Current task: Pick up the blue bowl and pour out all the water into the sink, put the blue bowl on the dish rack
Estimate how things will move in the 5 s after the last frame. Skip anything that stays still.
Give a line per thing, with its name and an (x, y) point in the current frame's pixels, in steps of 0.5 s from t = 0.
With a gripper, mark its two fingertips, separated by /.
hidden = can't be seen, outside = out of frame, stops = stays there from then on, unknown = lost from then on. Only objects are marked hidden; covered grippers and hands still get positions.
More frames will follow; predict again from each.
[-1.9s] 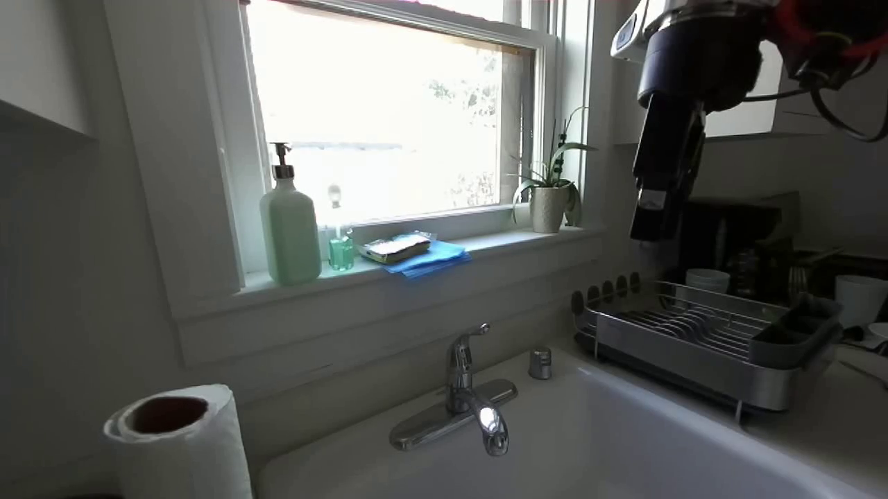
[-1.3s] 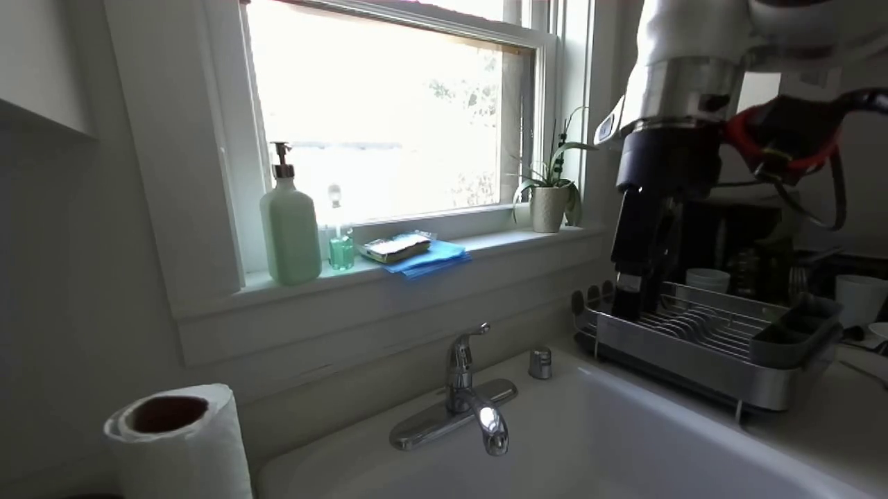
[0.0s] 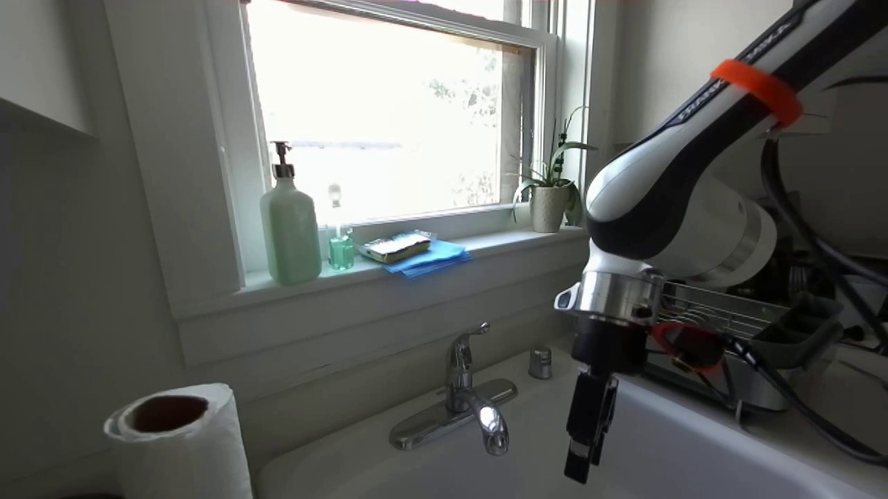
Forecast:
gripper: (591, 462)/(577, 478) outside outside outside outside outside outside outside outside outside (551, 490)/(551, 494)

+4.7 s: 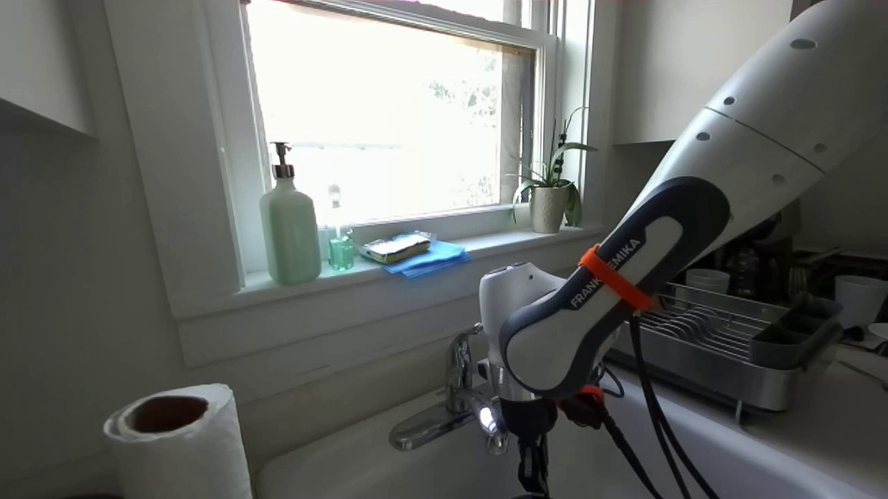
blue bowl: (536, 498) (551, 498) (565, 495) (571, 465) (572, 442) (574, 440) (574, 458) (568, 474) (558, 488) (551, 498) hidden
gripper: outside (557, 479)/(556, 483) (567, 444)/(567, 449) (573, 407)/(573, 412) (571, 377)/(571, 382) (575, 372)/(574, 376) (580, 397)/(579, 401) (584, 450)/(583, 454) (578, 498)/outside outside (562, 494)/outside

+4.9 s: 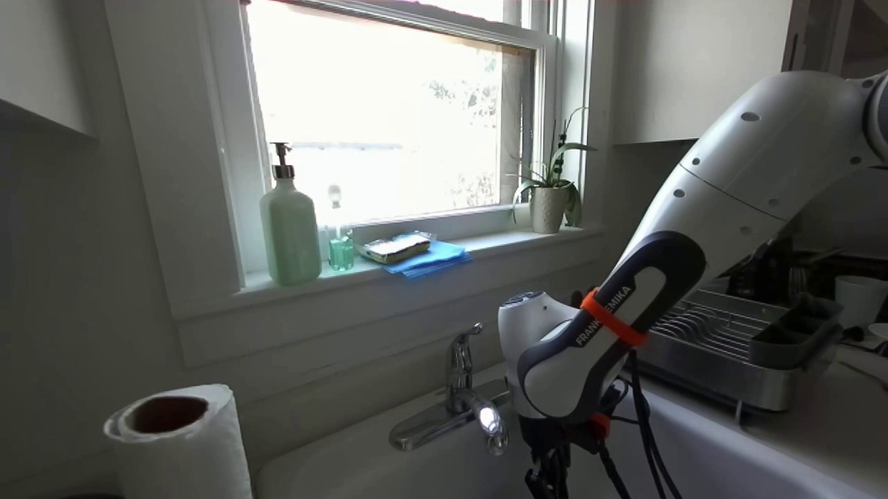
blue bowl: hidden hidden hidden (549, 498) (580, 477) (594, 459) (592, 444) (621, 417) (649, 369) (647, 344) (644, 319)
gripper: (563, 497)/outside outside outside (557, 491)/(557, 493) (568, 424)/(568, 427) (578, 409)/(579, 412) (571, 383)/(572, 386) (589, 348)/(590, 351) (604, 313)/(606, 316) (599, 280)/(601, 283) (592, 267)/(595, 270)

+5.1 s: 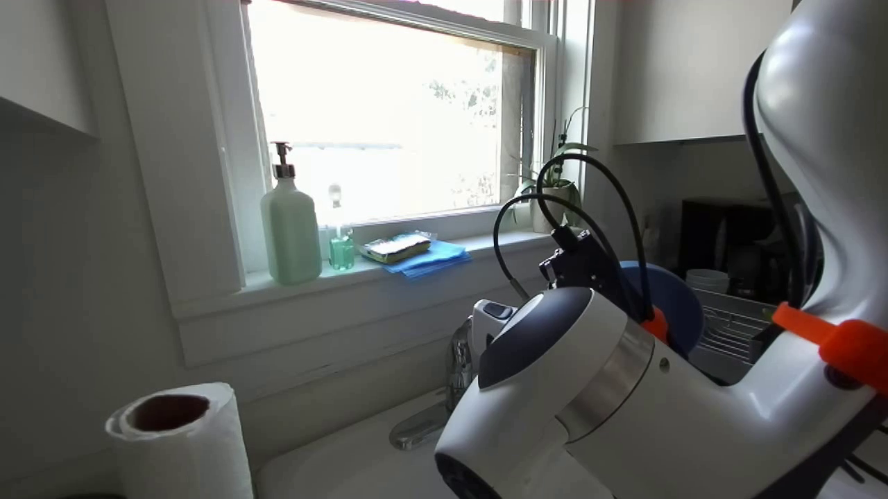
blue bowl: (644, 316) (633, 346) (622, 376) (627, 362) (646, 311) (686, 267) (703, 261) (694, 264) (677, 275) (658, 287) (642, 293)
gripper: (592, 267)/(595, 270) (595, 297)/(597, 300) (594, 322)/(595, 325) (602, 309)/(603, 312) (628, 258)/(628, 261) (678, 216)/(678, 219) (706, 211)/(706, 214) (697, 214)/(697, 217) (675, 229)/(675, 232) (657, 248)/(657, 250) (636, 250)/(636, 253)

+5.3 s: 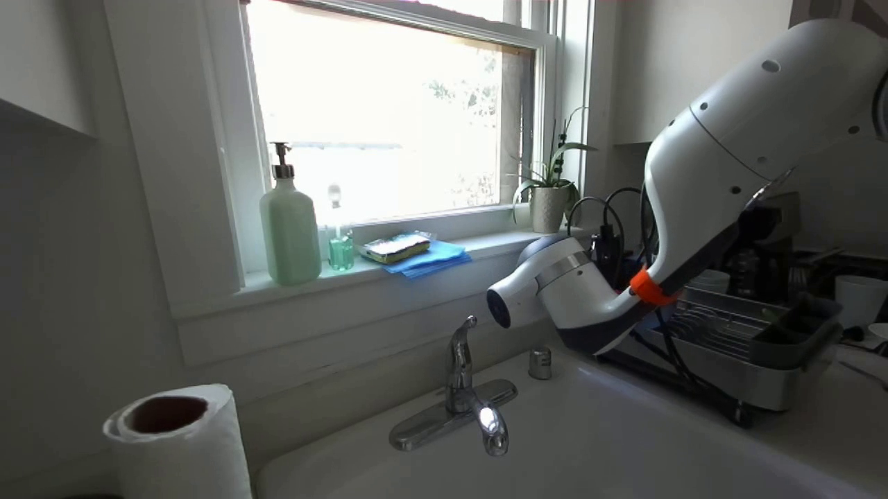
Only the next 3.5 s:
gripper: (628, 252)/(628, 254) (623, 257)/(623, 260) (621, 252)/(627, 277) (622, 235)/(630, 275) (637, 221)/(636, 264) (644, 215)/(631, 256) (647, 203)/(630, 243) (649, 200)/(624, 235)

